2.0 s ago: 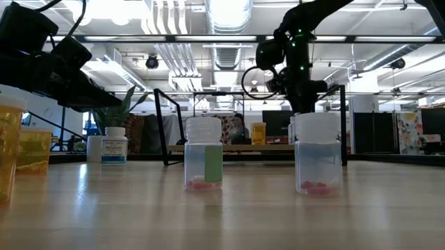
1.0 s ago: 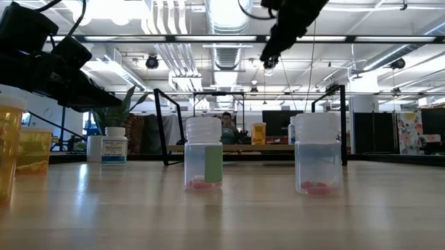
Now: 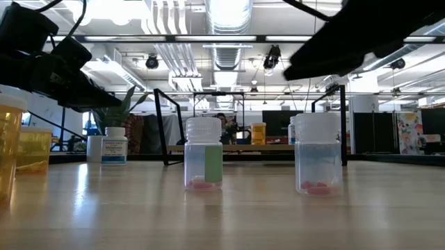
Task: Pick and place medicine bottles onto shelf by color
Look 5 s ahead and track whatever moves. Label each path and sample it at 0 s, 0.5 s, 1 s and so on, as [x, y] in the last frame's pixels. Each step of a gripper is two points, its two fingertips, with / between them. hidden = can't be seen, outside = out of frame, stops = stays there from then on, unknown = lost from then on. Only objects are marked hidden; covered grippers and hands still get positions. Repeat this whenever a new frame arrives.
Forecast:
wide amber pill bottle: [33, 151] [33, 151] [33, 151] [33, 151] [33, 151] [40, 151] [40, 151] [49, 133] [159, 94] [222, 107] [258, 119]
robot's left gripper: [118, 109]/[118, 109] [129, 55]/[129, 55] [118, 77]/[118, 77] [30, 99]/[26, 95] [8, 135]/outside [42, 143]/[30, 142] [48, 149]/[37, 152] [63, 131]/[56, 129] [168, 96]/[166, 91] [253, 103]/[258, 102] [255, 118]/[263, 117]
robot's right gripper: [282, 74]/[279, 82] [258, 50]/[253, 58] [317, 51]/[305, 55] [328, 52]/[319, 51] [327, 51]/[318, 50] [326, 48]/[318, 49] [327, 49]/[318, 49] [327, 50]/[318, 50] [350, 46]/[333, 45] [414, 37]/[379, 47] [415, 39]/[380, 49]

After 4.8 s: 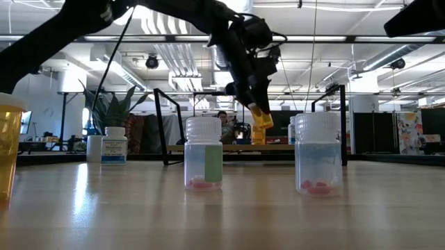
wide amber pill bottle: [260, 115] [256, 126] [259, 127] [259, 130] stops
robot's left gripper: [258, 113]/[265, 112] [253, 123]/[261, 122] [256, 124]/[264, 122] [256, 125]/[265, 123] [261, 120]/[270, 119] [240, 92]/[247, 91] [197, 67]/[201, 65] [132, 65]/[118, 49] [94, 60]/[74, 42] [104, 100]/[90, 100] [105, 97]/[91, 97]
robot's right gripper: [413, 38]/[379, 48] [415, 43]/[380, 52] [414, 43]/[381, 53] [414, 43]/[380, 52] [414, 42]/[381, 53] [414, 45]/[381, 56] [404, 99]/[383, 100] [362, 80]/[356, 80] outside/[439, 20] outside outside

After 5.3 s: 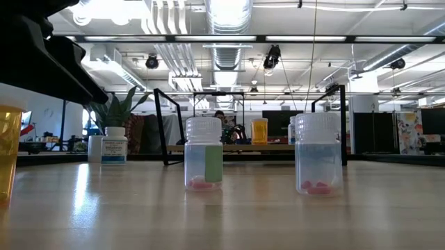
slim amber pill bottle: hidden hidden [388, 94] [337, 88] [274, 80] [235, 76] [235, 75] [234, 77] [201, 66] [186, 57] [184, 52]
robot's left gripper: [105, 97]/[91, 97] [106, 96]/[93, 95] [114, 96]/[104, 95] [164, 101]/[167, 102] [238, 99]/[247, 101] [243, 96]/[247, 96] [242, 98]/[245, 98] [241, 99]/[244, 99] [224, 92]/[227, 91] [197, 75]/[198, 73] [200, 71]/[201, 68]
robot's right gripper: outside outside outside [265, 89]/[266, 93] [241, 79]/[243, 84] [234, 74]/[236, 79] [246, 56]/[247, 67] [243, 64]/[244, 64] [248, 63]/[248, 63] [214, 68]/[215, 70] [191, 48]/[199, 56]

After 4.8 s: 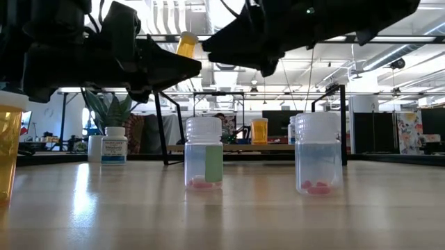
slim amber pill bottle: [184, 52] [185, 51] [188, 64] [193, 83] hidden hidden hidden hidden hidden hidden hidden
robot's left gripper: [199, 71]/[200, 68] [200, 72]/[201, 69] [195, 104]/[199, 103] [153, 130]/[159, 132] [152, 130]/[157, 130] [152, 130]/[156, 131] [152, 130]/[156, 131] [152, 129]/[156, 129] [137, 39]/[118, 26] [34, 90]/[17, 87] [86, 124]/[92, 129]
robot's right gripper: [204, 49]/[209, 57] [185, 45]/[192, 51] [187, 47]/[191, 50] [192, 85]/[196, 86] [195, 123]/[199, 123] [204, 125]/[209, 125] [203, 126]/[211, 126] [218, 102]/[228, 102] [230, 75]/[237, 79] [270, 73]/[277, 76] [300, 56]/[302, 60]

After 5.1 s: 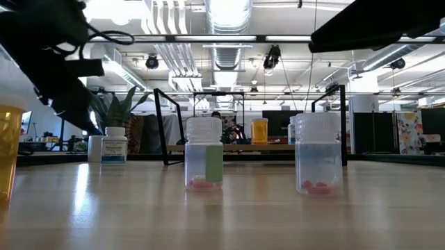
white melatonin bottle: [114, 146] [114, 146] [118, 146] [126, 146] [128, 146] [130, 147] [132, 146] [143, 141] [235, 134] [283, 140] [310, 147]
robot's left gripper: [90, 122]/[96, 127] [107, 118]/[115, 121] [111, 144]/[117, 144] [112, 148]/[123, 152] [130, 145]/[150, 142] [128, 146]/[146, 144] [130, 141]/[147, 141] [154, 140]/[162, 136] [243, 124]/[250, 117] [315, 140]/[326, 141] [315, 138]/[329, 140]
robot's right gripper: [307, 52]/[307, 56] [312, 45]/[311, 51] [312, 50]/[310, 56] [311, 49]/[310, 55] [311, 48]/[310, 55] [312, 47]/[310, 54] [319, 43]/[315, 50] [341, 25]/[331, 37] [403, 62]/[390, 72] [407, 78]/[395, 86] [404, 78]/[393, 85]

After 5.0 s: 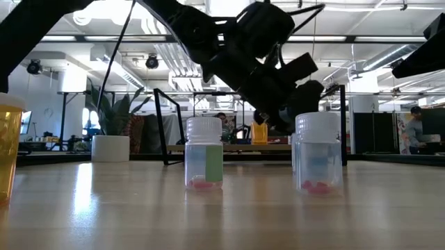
white melatonin bottle: [310, 147] [310, 147] [310, 147] [310, 147] [308, 138] [304, 125] [306, 126] stops
robot's left gripper: [315, 138]/[329, 140] [248, 79]/[257, 76] [200, 89]/[204, 79] [192, 100]/[194, 89] stops
robot's right gripper: [404, 78]/[393, 85] [352, 99]/[350, 97] [306, 80]/[302, 83] [316, 114]/[303, 116] [309, 138]/[299, 136] [294, 95]/[292, 93] [302, 112]/[302, 109] [310, 121]/[310, 119] [308, 120]/[309, 115] [285, 91]/[290, 89] [296, 111]/[296, 111]

